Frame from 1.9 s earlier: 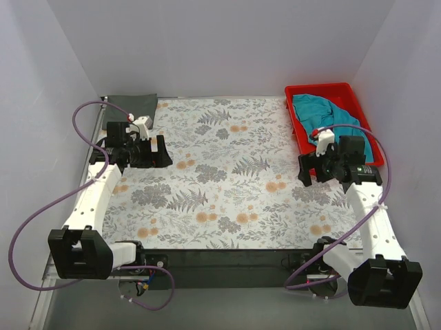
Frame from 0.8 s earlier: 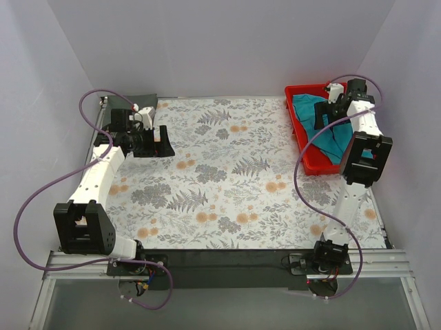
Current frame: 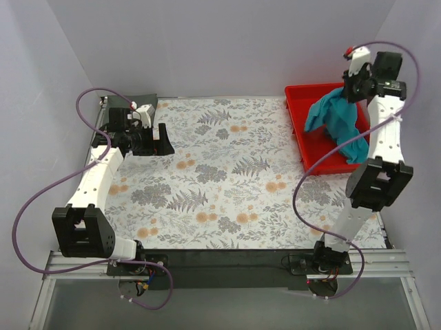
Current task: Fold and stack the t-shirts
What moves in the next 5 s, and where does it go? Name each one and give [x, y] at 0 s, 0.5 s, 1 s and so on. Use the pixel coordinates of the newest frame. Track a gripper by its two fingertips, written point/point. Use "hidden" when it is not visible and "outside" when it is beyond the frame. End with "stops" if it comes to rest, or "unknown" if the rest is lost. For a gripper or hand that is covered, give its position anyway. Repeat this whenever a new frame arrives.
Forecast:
teal t-shirt: [338, 124] [314, 76] [260, 140] [240, 178] [234, 188] [232, 185] [221, 187] [218, 193] [218, 198] [216, 202] [215, 203]
robot's left gripper: [154, 151]/[175, 151] [153, 137]/[172, 135] [148, 133]/[165, 130] [183, 175]/[193, 184] [191, 193]/[203, 201] [185, 182]/[187, 182] [160, 170]/[162, 171] [143, 177]/[144, 178] [142, 201]/[146, 210] [182, 159]/[191, 167] [194, 163]/[200, 168]
robot's right gripper: [343, 94]/[343, 94] [353, 25]/[353, 25] [253, 118]/[264, 100] [267, 183]/[278, 171] [283, 202]/[293, 192] [289, 194]/[289, 194] [295, 178]/[295, 178] [304, 176]/[304, 176] [306, 209]/[306, 209] stops

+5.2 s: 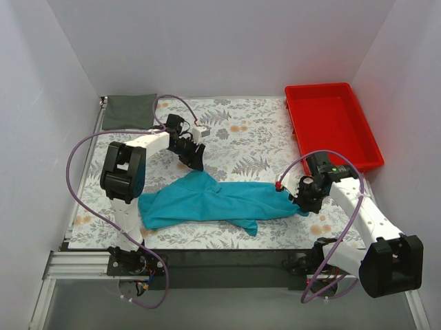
teal t-shirt: [215, 203] [215, 203] [204, 188] [203, 187] [203, 187] [203, 184] [207, 161] [214, 113] [208, 112] [214, 160] [216, 186]
robot's left gripper: [199, 166]/[204, 170] [196, 172]/[197, 173] [158, 155]/[160, 156] [156, 157]/[157, 158] [156, 158]/[157, 158] [156, 158]/[157, 159] [134, 116]/[136, 117] [89, 57]/[91, 58] [28, 66]/[32, 66] [85, 89]/[87, 90] [141, 128]/[143, 128]
robot's right gripper: [303, 211]/[303, 211] [300, 205]/[300, 205] [283, 180]/[284, 177] [285, 183]/[290, 172] [281, 186]/[285, 176] [283, 181]/[283, 181] [290, 124]/[290, 124] [308, 73]/[308, 73] [359, 69]/[359, 69] [305, 90]/[305, 90] [279, 129]/[279, 129]

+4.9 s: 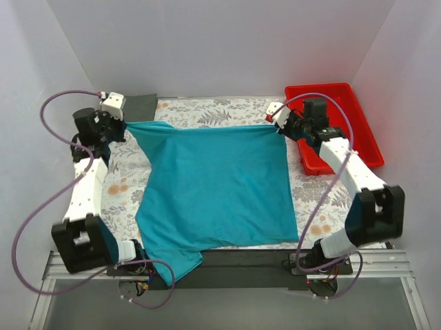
teal t-shirt: [215, 189] [217, 177] [217, 177] [216, 176] [211, 171] [210, 171] [210, 171] [210, 172] [212, 175] [211, 178] [210, 179]
robot's left gripper: [124, 124]/[126, 124] [148, 109]/[155, 111] [147, 135]/[153, 136] [156, 152]/[158, 152] [144, 141]/[146, 141] [142, 142]/[148, 143] [156, 209]/[160, 211] [147, 222]/[150, 225] [149, 191]/[153, 194] [146, 214]/[149, 217] [153, 154]/[161, 159]
robot's right gripper: [283, 127]/[283, 127] [274, 124]/[286, 107] [278, 142]/[287, 131] [282, 171]/[285, 167] [285, 179]/[288, 176] [280, 165]/[284, 161] [286, 194]/[289, 190] [291, 205]/[294, 201] [283, 191]/[285, 187] [288, 210]/[290, 207] [270, 159]/[277, 149]

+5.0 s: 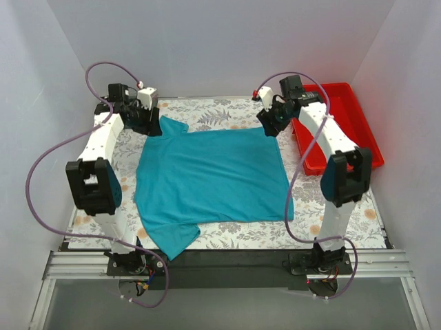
teal t-shirt: [210, 179] [210, 179] [210, 179] [210, 179] [212, 178] [212, 177] [214, 174] [215, 175] [215, 180] [215, 186] [215, 187]
robot's left gripper: [153, 131]/[162, 134] [158, 123]/[167, 123] [160, 122]/[168, 122] [159, 121]/[167, 121] [159, 122]/[168, 123] [167, 119]/[168, 120] [166, 116]/[168, 116] [163, 116]/[165, 116] [157, 131]/[158, 132] [159, 153]/[160, 154] [159, 164]/[164, 165]
robot's right gripper: [266, 134]/[273, 126] [267, 125]/[275, 119] [265, 130]/[272, 125] [268, 128]/[269, 127] [268, 128]/[268, 128] [268, 128]/[268, 128] [273, 119]/[273, 119] [275, 128]/[275, 128] [278, 135]/[278, 135] [279, 148]/[279, 148] [280, 157]/[283, 152]

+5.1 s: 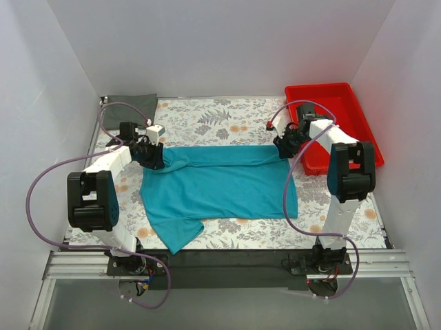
teal t-shirt: [215, 187] [215, 187] [215, 187] [215, 187] [215, 187] [215, 187] [215, 187] [215, 185] [212, 175] [212, 168] [212, 168]
robot's left gripper: [159, 164]/[164, 166] [161, 150]/[169, 152] [165, 161]/[172, 163] [168, 173]/[170, 174] [168, 162]/[175, 167] [177, 161]/[185, 164] [185, 174]/[191, 179] [162, 166]/[168, 167] [155, 159]/[162, 160] [157, 150]/[166, 150] [157, 166]/[168, 171]
robot's right gripper: [280, 157]/[283, 152] [278, 149]/[280, 145] [276, 157]/[278, 154] [277, 157]/[279, 154] [278, 158]/[279, 155] [278, 159]/[280, 156] [279, 159]/[280, 157] [279, 160]/[280, 158] [279, 157]/[280, 155] [275, 146]/[279, 140] [276, 167]/[280, 161]

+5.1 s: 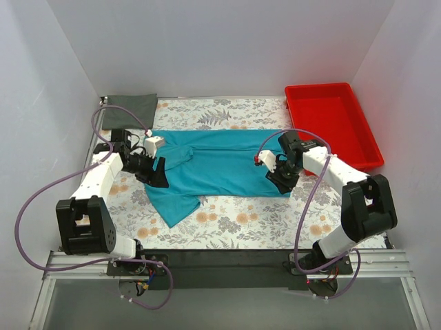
robot's left gripper: [158, 181]/[169, 186] [156, 187]/[166, 193] [154, 197]/[161, 205] [160, 206]/[165, 214] [159, 214]/[160, 216] [156, 207]/[157, 209] [151, 182]/[151, 183] [154, 163]/[155, 164] [156, 156]/[157, 157] stops
robot's right gripper: [281, 193]/[283, 188] [283, 200]/[285, 195] [285, 195]/[285, 195] [285, 195]/[285, 195] [284, 195]/[284, 195] [285, 194]/[285, 194] [283, 180]/[283, 180] [282, 169]/[282, 169] [281, 168]/[281, 168] [280, 164]/[280, 164] [280, 164]/[280, 164]

